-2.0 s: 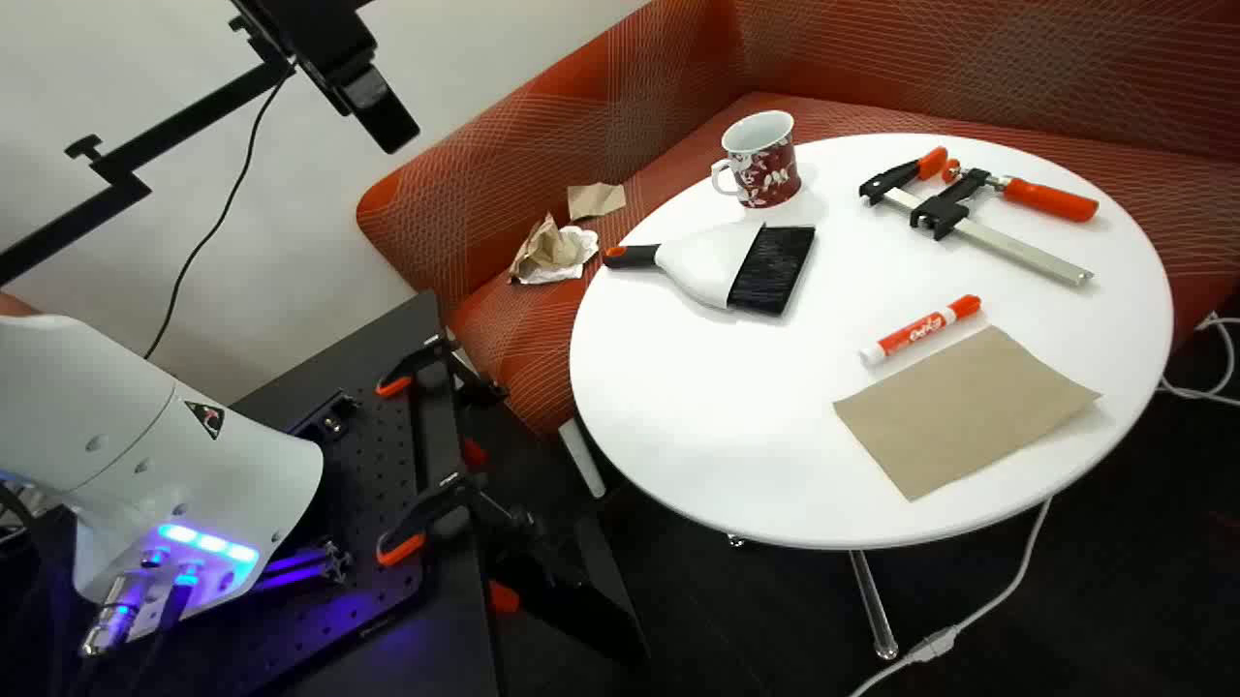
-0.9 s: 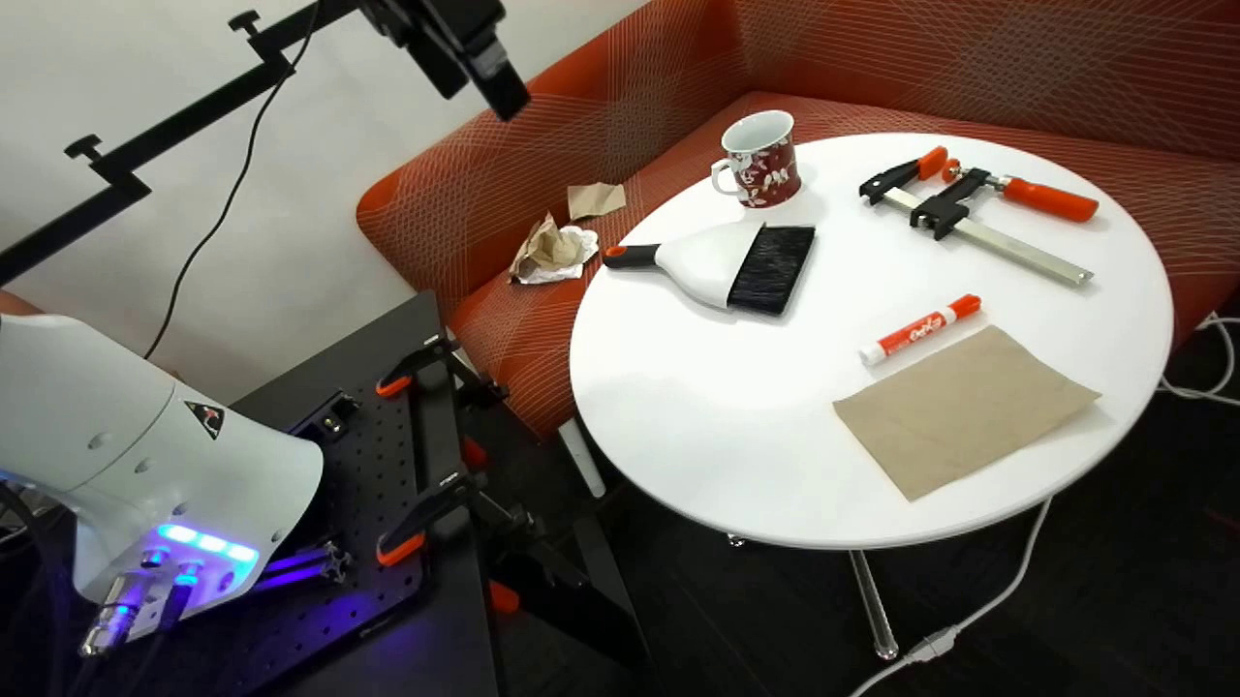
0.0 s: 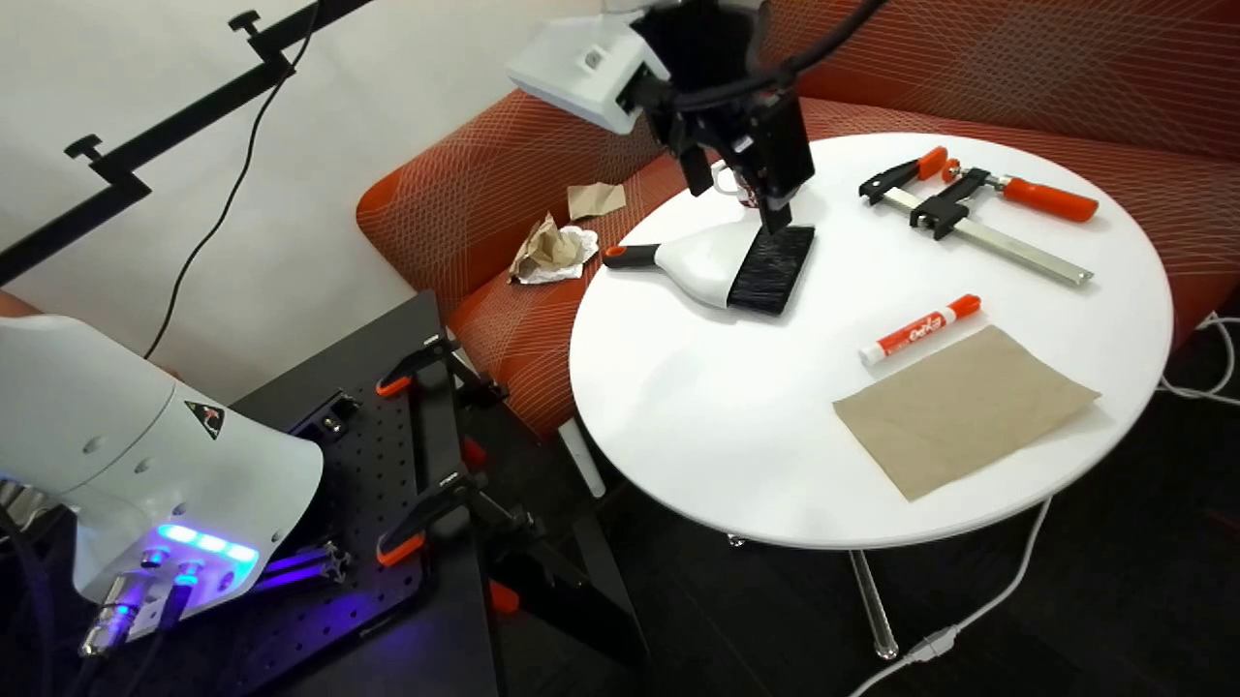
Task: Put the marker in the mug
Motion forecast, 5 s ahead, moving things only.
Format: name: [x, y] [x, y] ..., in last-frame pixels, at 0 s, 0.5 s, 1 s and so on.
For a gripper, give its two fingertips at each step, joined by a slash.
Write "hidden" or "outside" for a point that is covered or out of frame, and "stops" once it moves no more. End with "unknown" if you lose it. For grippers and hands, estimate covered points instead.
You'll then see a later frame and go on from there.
red and white marker: [920, 329] [920, 329] [920, 329] [920, 329] [920, 329] [920, 329] [920, 329] [920, 327] [913, 296] [870, 236] [795, 168]
gripper: [778, 225]/[706, 192] [784, 225]/[712, 193] [852, 245]/[775, 211] [934, 286]/[851, 244] [953, 311]/[875, 264] [964, 326]/[889, 278] [965, 331]/[903, 289] [946, 328]/[926, 314] [947, 307]/[931, 297] [916, 227]/[899, 219] [824, 155]/[809, 150]

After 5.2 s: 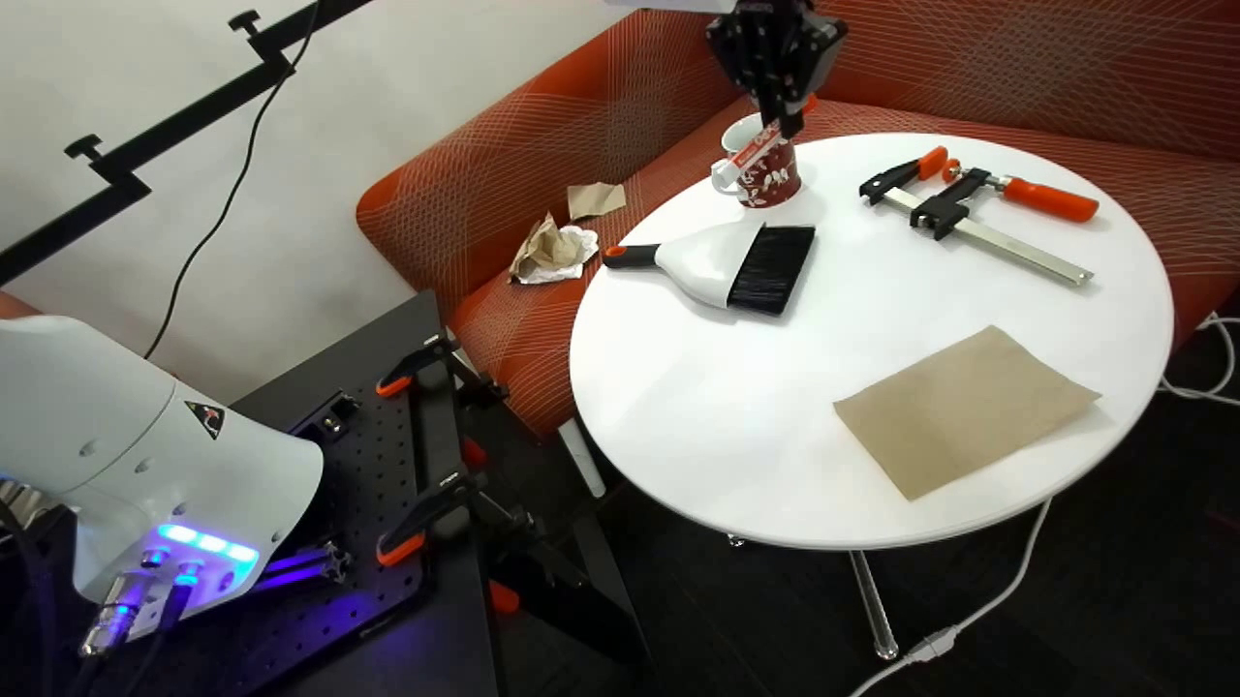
red and white marker: [765, 141] [729, 100] [725, 99] [717, 93] [720, 84] [729, 70] [738, 54] [735, 57] [732, 59] [732, 69] [734, 85]
gripper: [794, 132]/[779, 129] [752, 86]/[737, 85] [750, 87]/[735, 86] [741, 82]/[726, 82] [739, 66]/[722, 67] [752, 46]/[735, 48] [746, 31]/[730, 35] [746, 31]/[730, 36] [738, 33]/[724, 39] [727, 51]/[713, 56] [731, 61]/[718, 66]

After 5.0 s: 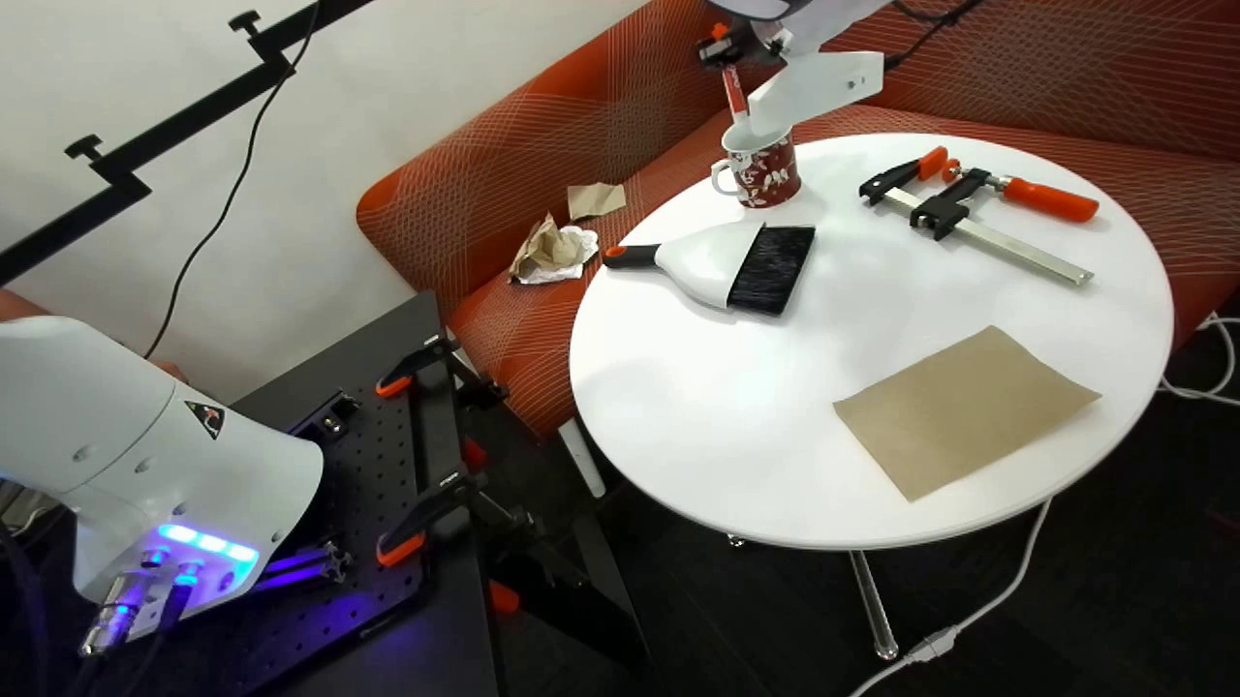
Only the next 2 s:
red and white marker: [734, 85] [747, 91] [751, 111] [755, 133] [758, 149]
gripper: [731, 61]/[718, 66] [747, 69]/[735, 74] [750, 105]/[738, 110] [771, 85]/[725, 104] [779, 21]/[716, 55]

